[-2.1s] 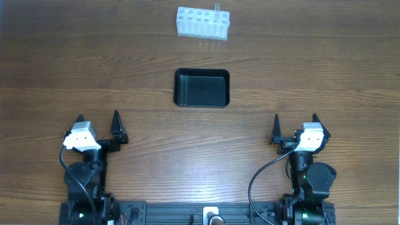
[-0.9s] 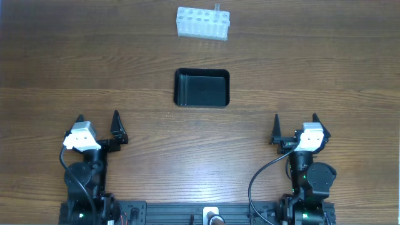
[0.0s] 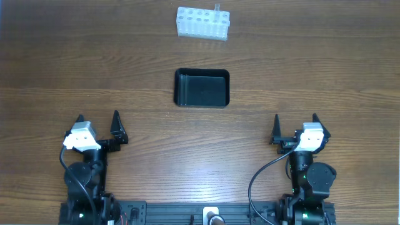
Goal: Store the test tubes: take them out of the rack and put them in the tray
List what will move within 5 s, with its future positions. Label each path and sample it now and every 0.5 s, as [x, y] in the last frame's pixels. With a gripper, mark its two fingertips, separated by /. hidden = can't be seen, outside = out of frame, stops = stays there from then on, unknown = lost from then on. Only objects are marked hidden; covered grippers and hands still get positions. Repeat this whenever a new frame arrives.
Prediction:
robot's right gripper: [278, 115]/[313, 115] [278, 115]/[313, 115] [278, 115]/[313, 115] [278, 115]/[313, 115] [277, 113]/[312, 113] [270, 62]/[306, 57] [251, 18]/[285, 11] [218, 21]/[249, 15] [206, 10]/[235, 8] [211, 13]/[231, 12] [213, 14]/[227, 13]

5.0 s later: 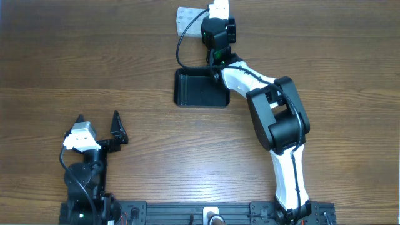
clear test tube: hidden hidden hidden hidden hidden [213, 65] [210, 79] [207, 89] [202, 91] [200, 92] [198, 91]
robot's right gripper: [213, 14]/[227, 13] [214, 14]/[222, 14] [215, 15]/[219, 15] [216, 13]/[218, 13] outside [215, 4]/[217, 3] [207, 63]/[208, 63] [205, 68]/[206, 68] [204, 73]/[205, 74] [200, 77]/[201, 77] [194, 76]/[205, 78]

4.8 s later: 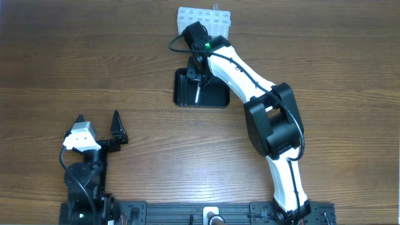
robot's right gripper: [197, 76]/[202, 77] [188, 70]/[208, 72] outside [207, 2]/[232, 1] outside [209, 3]/[228, 1] [209, 7]/[223, 5] [211, 7]/[219, 6] [214, 7]/[217, 6] [215, 7]/[217, 6] outside

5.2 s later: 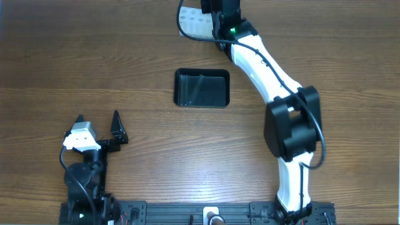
clear test tube: hidden hidden [210, 79] [213, 88] [214, 91] [215, 91] [217, 89] [215, 90] [213, 92] stops
robot's right gripper: outside [212, 31]/[215, 30] [208, 60]/[210, 60] [216, 70]/[218, 70] [216, 75]/[218, 75] [215, 76]/[217, 76] [210, 73]/[225, 76] [201, 64]/[220, 66] [200, 68]/[223, 70] [201, 13]/[234, 19] [243, 33]/[282, 38]

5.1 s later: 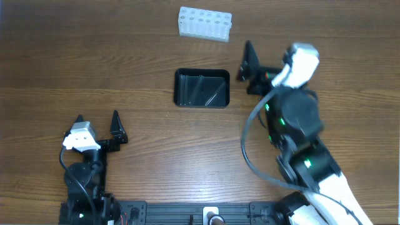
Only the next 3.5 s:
robot's right gripper: [251, 44]/[290, 49] [255, 97]/[296, 89] [256, 112]/[294, 103] [269, 112]/[306, 108] [266, 118]/[300, 113] stops

